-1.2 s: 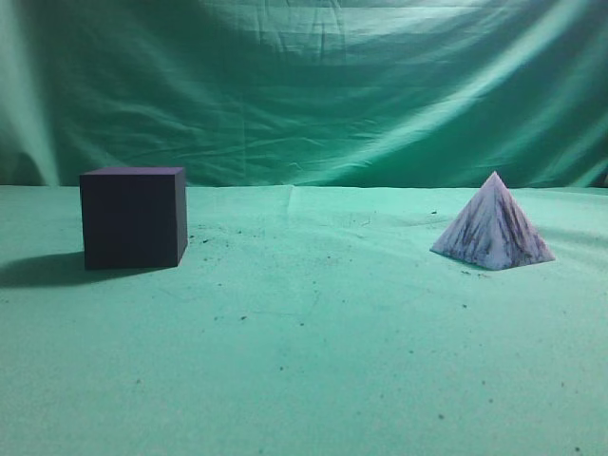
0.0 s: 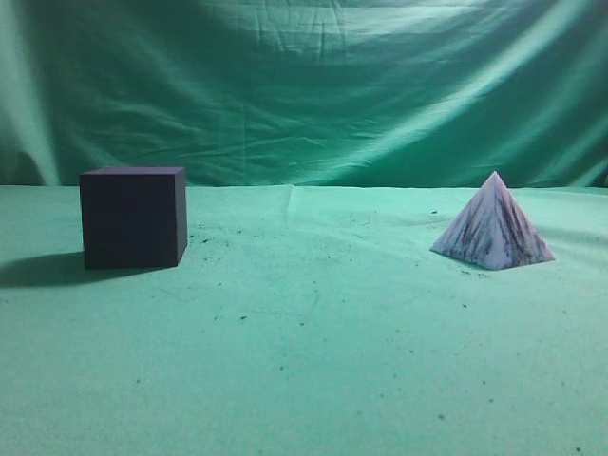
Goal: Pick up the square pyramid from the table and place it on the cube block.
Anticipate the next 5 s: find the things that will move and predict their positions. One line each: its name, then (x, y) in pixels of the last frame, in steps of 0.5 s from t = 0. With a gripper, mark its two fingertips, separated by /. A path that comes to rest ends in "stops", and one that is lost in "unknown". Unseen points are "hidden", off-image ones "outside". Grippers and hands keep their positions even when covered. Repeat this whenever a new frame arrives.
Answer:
marbled square pyramid: (493, 231) (493, 231) (493, 231) (493, 231) (493, 231) (499, 229) (357, 114) (188, 60) (130, 128) (130, 138) (130, 138)
black robot gripper: outside outside outside (442, 192)/(544, 192) (446, 237)/(536, 223) (462, 255)/(530, 235) (321, 134)/(389, 117) (148, 80)/(225, 66) (89, 153)/(169, 140) (92, 159)/(171, 147) outside

